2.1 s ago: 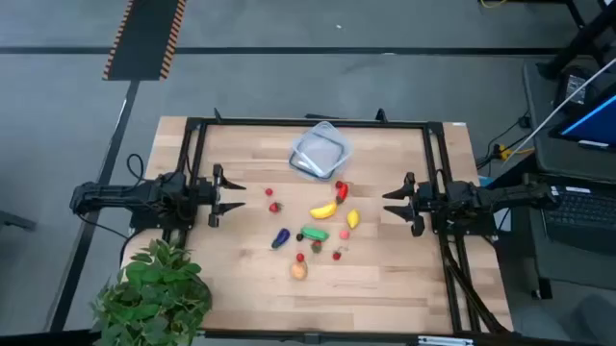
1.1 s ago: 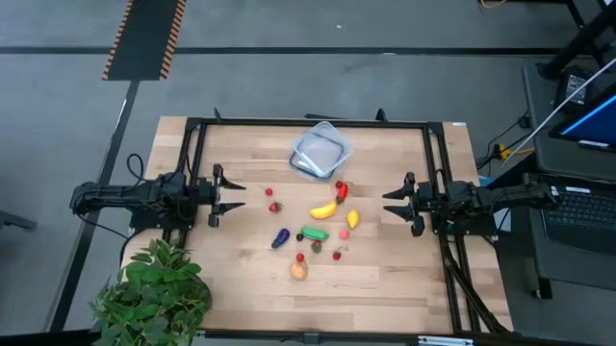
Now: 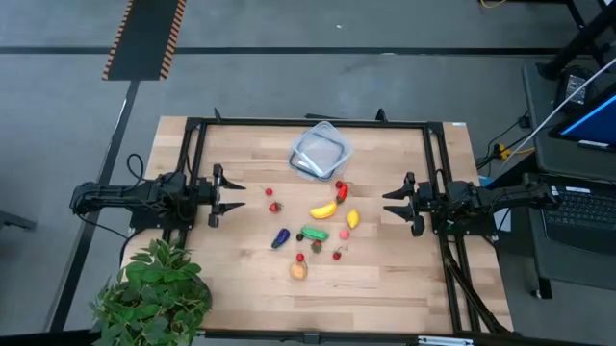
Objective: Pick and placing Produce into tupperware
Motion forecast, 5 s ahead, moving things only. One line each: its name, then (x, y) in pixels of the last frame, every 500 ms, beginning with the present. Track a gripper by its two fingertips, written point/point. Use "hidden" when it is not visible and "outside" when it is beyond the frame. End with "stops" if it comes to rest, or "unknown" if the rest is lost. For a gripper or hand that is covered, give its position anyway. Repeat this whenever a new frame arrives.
robot's left gripper: (247, 190)/(246, 204) (247, 190)/(246, 204) (247, 190)/(246, 204) (247, 190)/(246, 204) (247, 190)/(246, 204) (245, 181)/(246, 195) (244, 176)/(245, 190) (250, 181)/(250, 192) (268, 177)/(269, 188) (281, 181)/(281, 191) (282, 182)/(283, 189)
robot's right gripper: (384, 207)/(383, 197) (384, 207)/(383, 197) (384, 208)/(383, 196) (384, 207)/(383, 196) (384, 207)/(383, 196) (384, 207)/(383, 196) (383, 203)/(383, 192) (387, 198)/(387, 187) (377, 198)/(378, 187) (370, 194)/(370, 183) (356, 203)/(353, 192)

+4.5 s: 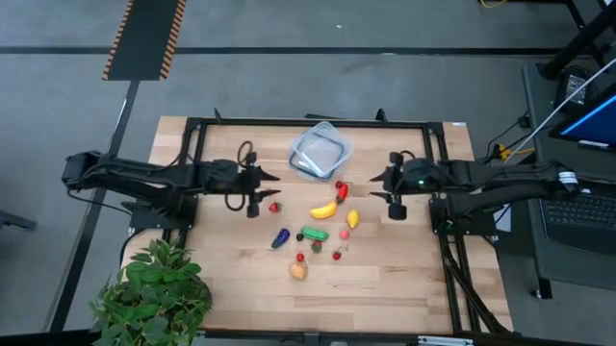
robot's right gripper: (370, 194)/(370, 183) (356, 203)/(353, 192) (349, 193)/(343, 184) (349, 197)/(342, 190) (345, 198)/(338, 191) (343, 201)/(336, 193) (344, 200)/(337, 193) (342, 198)/(338, 193) (336, 190)/(334, 183) (337, 187)/(336, 179) (344, 189)/(344, 181)

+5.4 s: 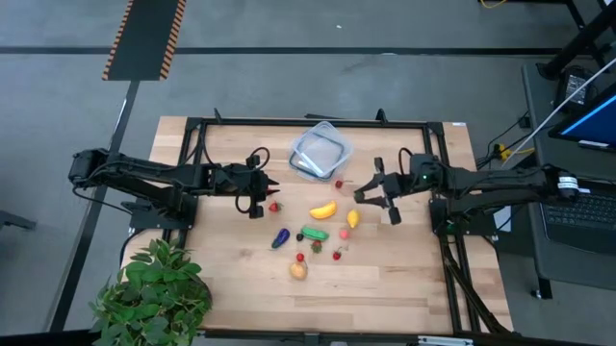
red chili pepper: (359, 196) (359, 183) (360, 172) (348, 161) (337, 150) (325, 139) (323, 139) stops
robot's right gripper: (357, 201)/(355, 193) (356, 186)/(356, 178) (356, 173)/(358, 166) (339, 158)/(339, 150) (322, 141)/(322, 134) (321, 142)/(320, 136) (321, 143)/(321, 138) (321, 142)/(322, 137) (319, 143)/(319, 137) (318, 143)/(319, 135) (317, 138)/(318, 130)

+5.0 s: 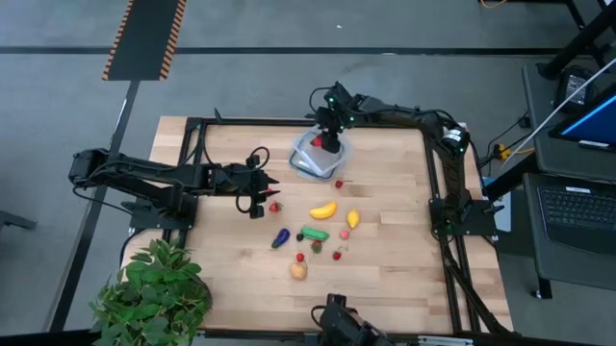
robot's left gripper: (279, 183)/(280, 191) (280, 184)/(280, 190) (281, 189)/(281, 194) (283, 187)/(284, 192) (284, 185)/(285, 192) (284, 186)/(285, 191) (286, 182)/(286, 185) (289, 193)/(289, 195) (286, 215)/(286, 215) (286, 216)/(285, 218) (290, 209)/(289, 213)
robot's right gripper: (317, 138)/(318, 130) (318, 146)/(319, 138) (325, 166)/(325, 159) (344, 165)/(344, 160) (355, 179)/(355, 174) (356, 182)/(355, 177) (356, 182)/(355, 177) (355, 185)/(355, 181) (355, 195)/(353, 190) (361, 207)/(360, 202) (364, 216)/(364, 212)

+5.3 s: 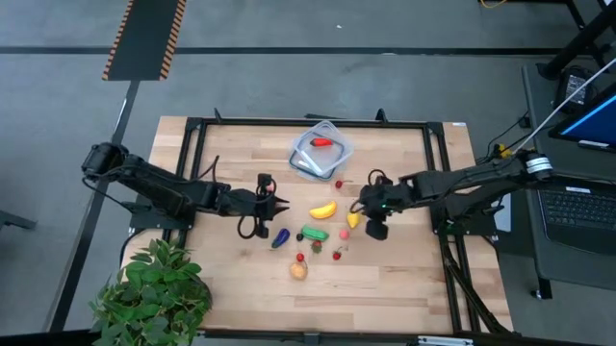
robot's right gripper: (362, 215)/(363, 211) (347, 219)/(349, 216) (349, 218)/(352, 216) (348, 214)/(351, 211) (347, 214)/(353, 209) (347, 215)/(363, 209) (347, 223)/(363, 218) (343, 224)/(358, 220) stops

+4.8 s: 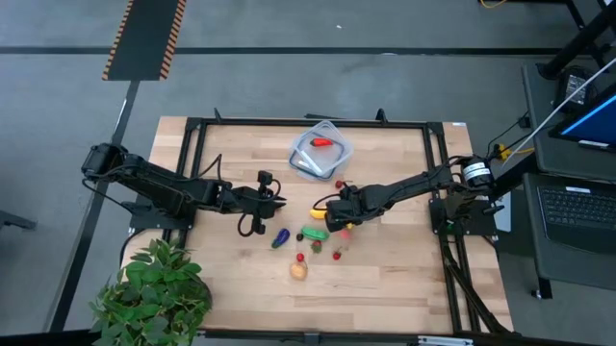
yellow lemon: (353, 218) (353, 218) (353, 211) (353, 203) (350, 201) (345, 206) (344, 207) (344, 201) (344, 192) (344, 184) (333, 169)
robot's left gripper: (287, 200)/(286, 203) (286, 200)/(286, 202) (286, 201)/(286, 202) (286, 201)/(286, 202) (287, 201)/(286, 203) (287, 203)/(286, 205) (287, 204)/(287, 204) (287, 203)/(286, 205) (287, 203)/(286, 205) (290, 203)/(290, 203) (296, 191)/(296, 191)
robot's right gripper: (342, 221)/(356, 217) (345, 220)/(356, 217) (343, 221)/(354, 216) (342, 204)/(352, 199) (343, 205)/(353, 199) (337, 210)/(345, 203) (339, 213)/(342, 202) (345, 206)/(349, 195) (347, 195)/(354, 184) (339, 190)/(343, 179) (329, 173)/(333, 162)

